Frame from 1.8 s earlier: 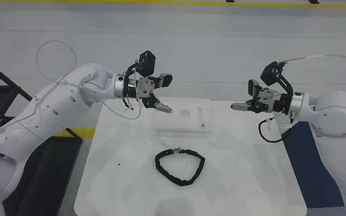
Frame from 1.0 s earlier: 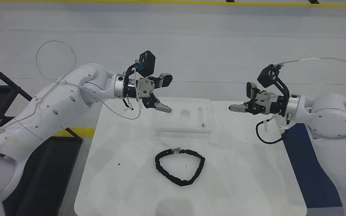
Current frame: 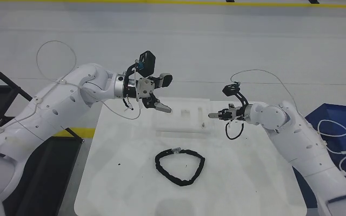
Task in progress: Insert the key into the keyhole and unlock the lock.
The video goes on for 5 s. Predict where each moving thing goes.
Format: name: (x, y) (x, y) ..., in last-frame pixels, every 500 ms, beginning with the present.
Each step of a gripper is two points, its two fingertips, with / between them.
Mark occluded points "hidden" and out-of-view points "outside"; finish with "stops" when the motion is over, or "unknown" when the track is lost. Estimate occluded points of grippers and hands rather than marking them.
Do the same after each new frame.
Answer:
small silver key: (203, 125) hidden hidden hidden hidden hidden (203, 125) (204, 120) (208, 121) (215, 119) (223, 115)
robot's right gripper: (208, 116)/(227, 109) (196, 124)/(217, 117) (190, 129)/(210, 120) (195, 124)/(205, 121) (198, 125)/(206, 123) (200, 125)/(205, 124) (203, 123)/(203, 123) (204, 119)/(204, 119) (203, 120)/(203, 120) (214, 119)/(214, 119) (224, 111)/(224, 111)

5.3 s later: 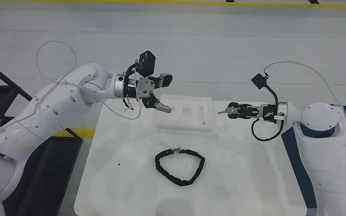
robot's left gripper: (172, 79)/(170, 114) (172, 80)/(171, 114) (170, 103)/(170, 132) (168, 121)/(167, 148) (170, 136)/(169, 162) (170, 137)/(169, 162) (172, 133)/(171, 160) (173, 136)/(169, 164) (175, 138)/(171, 166) (177, 142)/(174, 164) (178, 151)/(178, 152)

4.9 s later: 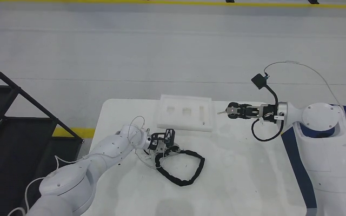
small silver key: (225, 112) (225, 112) (221, 124) (223, 130) (227, 133) stops
black chain lock: (180, 166) (183, 164) (189, 160) (193, 157) (195, 154) (198, 152) (202, 151) (205, 149) stops
robot's left gripper: (178, 152)/(177, 153) (184, 148)/(183, 149) (196, 141)/(195, 142) (205, 141)/(204, 142) (207, 140)/(207, 141) (210, 140)/(210, 142) (217, 141)/(216, 142) (218, 139)/(218, 140) stops
robot's right gripper: (225, 110)/(225, 110) (225, 110)/(225, 110) (220, 123)/(220, 123) (225, 133)/(225, 133) (228, 132)/(228, 132) (226, 134)/(227, 134) (226, 136)/(227, 136) (227, 133)/(227, 133) stops

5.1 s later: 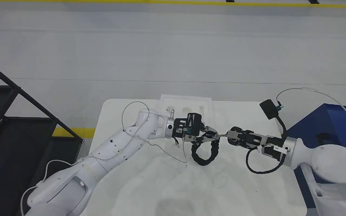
small silver key: (227, 136) (226, 136) (226, 136) (226, 136) (225, 136) (225, 137) (223, 137) (221, 134) (221, 131) (221, 129) (221, 128)
robot's left gripper: (218, 136)/(217, 137) (217, 136)/(217, 137) (218, 138)/(218, 139) (218, 137)/(218, 138) (219, 137)/(218, 138) (220, 137)/(220, 138) (219, 138)/(219, 139) (215, 135)/(215, 136) (213, 131)/(213, 132) stops
robot's right gripper: (226, 133)/(227, 133) (227, 132)/(227, 133) (226, 133)/(226, 133) (226, 134)/(226, 134) (224, 133)/(225, 133) (223, 132)/(224, 132) (221, 130)/(223, 131) (216, 131)/(239, 122) (219, 149)/(239, 129) (218, 150)/(239, 129) (218, 156)/(234, 120)

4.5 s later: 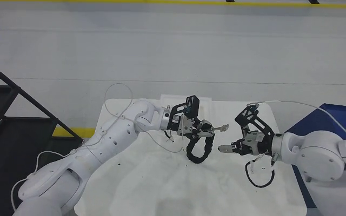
small silver key: (221, 129) (221, 128) (221, 127) (221, 126) (224, 131) (224, 133) (223, 134) (219, 138) (209, 145) (203, 150) (204, 148)
black chain lock: (200, 146) (200, 146) (200, 145) (201, 144) (202, 146) (202, 147) (204, 149) (204, 151) (200, 152) (197, 153) (197, 153)
robot's left gripper: (212, 132)/(212, 133) (213, 131)/(213, 132) (213, 130)/(213, 131) (216, 130)/(216, 131) (217, 136)/(217, 137) (217, 136)/(217, 137) (216, 136)/(216, 137) (210, 135)/(209, 136) (198, 144)/(198, 145) (203, 124)/(202, 150) (193, 90)/(193, 124)
robot's right gripper: (218, 150)/(239, 129) (218, 156)/(234, 120) (212, 157)/(228, 120) (212, 163)/(224, 125) (219, 154)/(230, 118) (222, 134)/(224, 128) (221, 134)/(221, 133) (216, 144)/(221, 127) (216, 157)/(224, 122) (214, 155)/(218, 120) (215, 132)/(215, 95)

